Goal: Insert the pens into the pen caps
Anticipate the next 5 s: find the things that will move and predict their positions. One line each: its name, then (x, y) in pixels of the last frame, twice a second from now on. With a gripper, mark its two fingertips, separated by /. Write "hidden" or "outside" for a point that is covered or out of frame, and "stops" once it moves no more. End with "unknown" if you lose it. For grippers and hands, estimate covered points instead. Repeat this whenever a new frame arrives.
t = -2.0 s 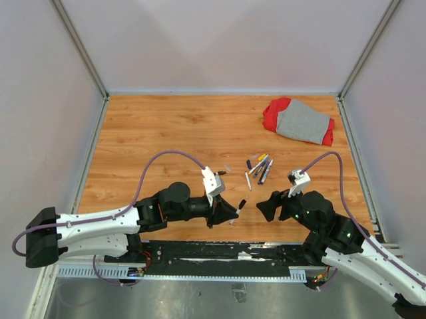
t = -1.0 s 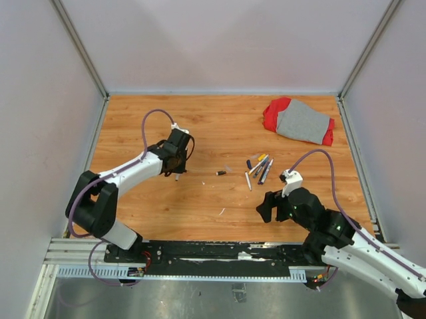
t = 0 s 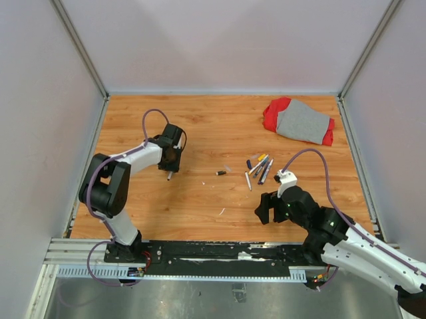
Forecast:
white marker body: (248, 181) (248, 181) (248, 181) (248, 181) (248, 181) (247, 181) (246, 181) (240, 181) (226, 189) (217, 203) (219, 198)
robot's left gripper: (168, 170)/(175, 171) (175, 158)/(182, 159) (174, 166)/(182, 169) (176, 169)/(183, 171) (176, 168)/(183, 171) (175, 168)/(183, 170) (172, 166)/(179, 168) (170, 160)/(178, 163) (180, 160)/(187, 164) (195, 176)/(202, 182) (206, 188)/(212, 195)
robot's right gripper: (256, 210)/(275, 204) (256, 206)/(275, 199) (247, 191)/(259, 187) (245, 182)/(253, 180) (245, 185)/(251, 183) (245, 183)/(249, 182) (246, 182)/(248, 182) (242, 178)/(243, 177) (226, 190)/(227, 188) (217, 205)/(216, 203) (220, 197)/(220, 195)

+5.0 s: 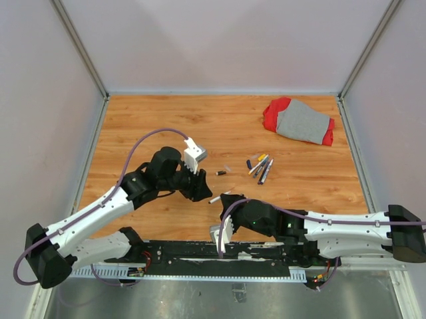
white marker body: (220, 197) (223, 195) (223, 194) (217, 190) (205, 175) (187, 160) (175, 158) (167, 157) stops
robot's left gripper: (206, 188)/(213, 195) (213, 193)/(219, 199) (215, 195)/(218, 199) (215, 194)/(215, 194) (204, 181)/(204, 181) (186, 166)/(187, 166) (172, 163)/(173, 163) (167, 164)/(168, 164) stops
robot's right gripper: (220, 197)/(220, 195) (221, 195)/(220, 194) (221, 195)/(220, 193) (221, 194)/(219, 190) (222, 197)/(222, 185) (224, 185)/(231, 169) (226, 165)/(238, 158) (219, 170)/(229, 161) (214, 173)/(217, 164) (217, 178)/(219, 170) (217, 176)/(218, 173)

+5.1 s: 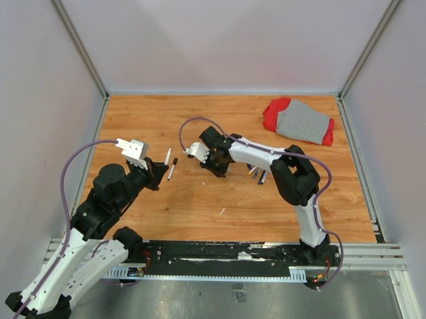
white marker body: (167, 158) (168, 158) (169, 159) (169, 159) (169, 159) (169, 159) (170, 158) (174, 158) (189, 165) (209, 178) (201, 174)
black pen cap: (222, 175) (234, 185) (246, 195) (247, 199) (247, 199) (247, 199) (248, 198) (250, 194) hidden (250, 181) (247, 176)
robot's left gripper: (167, 165)/(168, 165) (167, 165)/(168, 165) (169, 165)/(169, 165) (169, 165)/(169, 165) (169, 165)/(170, 165) (169, 165)/(170, 165) (169, 165)/(170, 165) (174, 163)/(175, 164) (188, 171)/(188, 171) (208, 183)/(209, 183) (189, 171)/(190, 171)
robot's right gripper: (218, 175)/(218, 173) (234, 184)/(236, 183) (244, 194)/(246, 193) (243, 197)/(248, 195) (243, 198)/(248, 195) (243, 198)/(248, 196) (246, 199)/(249, 198) (248, 189)/(250, 187) (252, 180)/(255, 179) (250, 176)/(252, 175) (248, 171)/(250, 171)

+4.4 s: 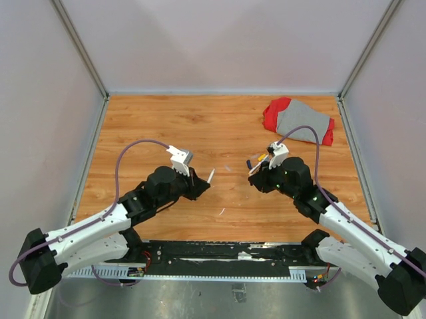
white marker body: (210, 179) (202, 174) (195, 170) (202, 174) (218, 182) (225, 185) stops
black pen cap: (251, 182) (248, 177) (244, 172) (244, 167) (245, 171) (239, 169) (237, 168) (236, 169) (236, 171) (235, 172) (234, 174)
robot's left gripper: (208, 183)/(209, 184) (190, 172)/(191, 172) (191, 174)/(192, 174) (203, 180)/(204, 181) (217, 188)/(217, 188) (224, 192)/(224, 192) stops
robot's right gripper: (250, 177)/(252, 176) (249, 172)/(251, 172) (244, 168)/(246, 168) (244, 163)/(246, 162) (247, 166)/(248, 165) (240, 165)/(241, 164) (239, 163)/(240, 162) (237, 166)/(237, 165) (236, 168)/(237, 167) (236, 169)/(236, 168) (234, 171)/(234, 171)

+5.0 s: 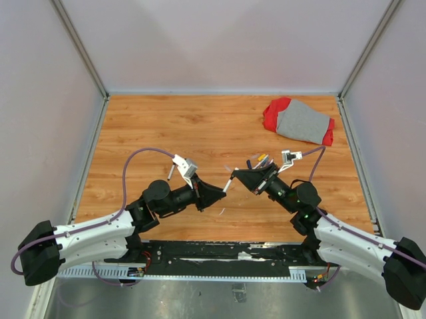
white marker body: (226, 187) (227, 193) (227, 198) (228, 201) (227, 200) (217, 178) hidden hidden hidden hidden hidden
black pen cap: (234, 174) (234, 180) (235, 185) (236, 190) (235, 190) (222, 169) (193, 161) hidden hidden hidden hidden
robot's left gripper: (225, 193)/(226, 193) (226, 195)/(226, 196) (226, 202)/(227, 202) (226, 206)/(226, 207) (227, 206)/(227, 206) (216, 191)/(217, 191) (187, 178)/(188, 178) (175, 174)/(176, 174) (178, 175)/(178, 175) (178, 176)/(181, 176) (177, 175)/(183, 176)
robot's right gripper: (233, 171)/(234, 171) (231, 175)/(232, 174) (234, 184)/(235, 184) (234, 191)/(235, 190) (239, 191)/(241, 190) (254, 183)/(264, 179) (252, 190)/(270, 184) (245, 204)/(261, 196) (242, 206)/(258, 198) stops

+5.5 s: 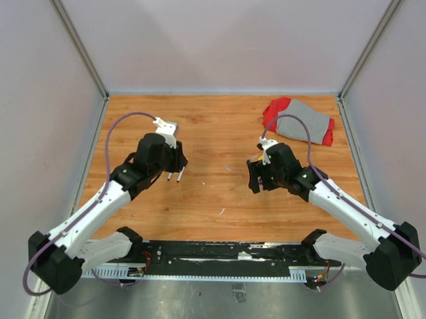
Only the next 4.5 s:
robot's left gripper: (178, 157)/(186, 159) (173, 165)/(180, 168) (174, 166)/(181, 169) (175, 169)/(183, 171) stops
robot's right gripper: (250, 185)/(268, 179) (254, 172)/(270, 171) (263, 163)/(276, 165) (259, 156)/(271, 163) (258, 156)/(267, 162) (256, 159)/(262, 163) (254, 163)/(259, 166) (254, 166)/(258, 169) stops

